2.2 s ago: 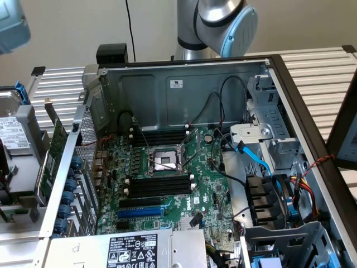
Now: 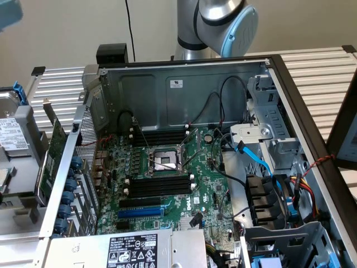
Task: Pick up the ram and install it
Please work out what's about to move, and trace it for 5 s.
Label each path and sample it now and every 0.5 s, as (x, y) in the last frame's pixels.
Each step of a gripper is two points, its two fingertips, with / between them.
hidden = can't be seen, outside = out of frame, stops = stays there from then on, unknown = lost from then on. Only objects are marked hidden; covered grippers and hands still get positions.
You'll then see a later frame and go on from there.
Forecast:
green RAM stick: (6, 209) (5, 196) (4, 184) (3, 173) (3, 160) (3, 148) (4, 136) (6, 125) (9, 120) (12, 116) (22, 113)
black robot gripper: outside outside outside outside outside outside outside outside outside (24, 114)/(26, 111) (33, 113)/(35, 110)

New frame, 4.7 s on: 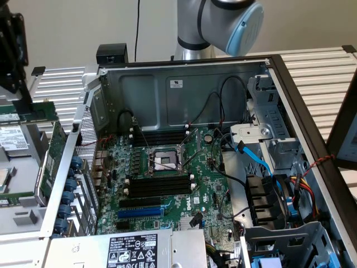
green RAM stick: (13, 114) (28, 113) (42, 112) (56, 111) (71, 111) (86, 112) (101, 113) (115, 113) (129, 112) (141, 109) (151, 105)
black robot gripper: (24, 114)/(26, 111) (38, 113)/(40, 109) (53, 111)/(55, 108) (68, 110)/(69, 107) (83, 110)/(84, 107) (98, 112)/(99, 108) (113, 112)/(114, 109) (128, 112)/(129, 109) (142, 111)/(143, 107) (154, 108)/(155, 104) (164, 104)/(164, 100)

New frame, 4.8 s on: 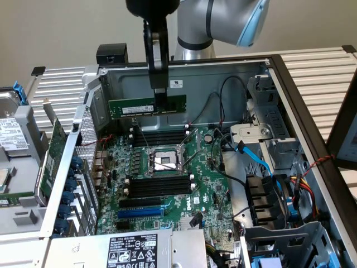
green RAM stick: (148, 107) (156, 102) (163, 100) (169, 99) (171, 100) (170, 101) (166, 105) (160, 110) (159, 114) (158, 118) (159, 123)
black robot gripper: (161, 106)/(161, 102) (169, 101)/(169, 98) (176, 98)/(176, 95) (182, 98)/(182, 94) (184, 99)/(184, 95) (183, 100)/(183, 97) (179, 103)/(179, 100) (172, 108)/(172, 105) (171, 113)/(171, 109) (171, 117)/(171, 114) (171, 122)/(171, 119)

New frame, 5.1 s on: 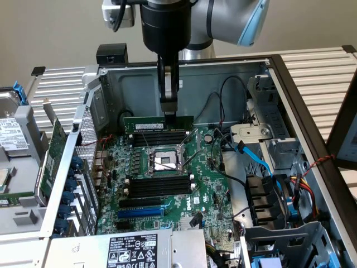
green RAM stick: (159, 125) (159, 129) (159, 133) (158, 136) (158, 141) (158, 143) (158, 146) (159, 148) (159, 150) (159, 153) (159, 155)
black robot gripper: (171, 123)/(171, 120) (170, 128)/(170, 125) (170, 132)/(170, 129) (169, 135)/(169, 132) (168, 140)/(168, 136) (168, 142)/(168, 139) (169, 144)/(169, 141) (169, 147)/(169, 144) (169, 149)/(169, 146) (169, 152)/(169, 148) (169, 154)/(169, 151)

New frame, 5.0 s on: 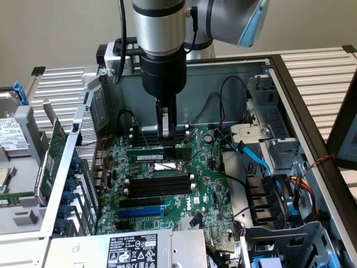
green RAM stick: (159, 155) (159, 158) (158, 161) (158, 164) (158, 166) (157, 168) (157, 170) (157, 171) (157, 172) stops
black robot gripper: (169, 154)/(169, 151) (169, 157)/(169, 154) (168, 160)/(168, 157) (168, 163)/(168, 159) (167, 165)/(167, 162) (167, 167)/(167, 163) (166, 168)/(166, 165) (167, 169)/(167, 166) (167, 170)/(167, 167) stops

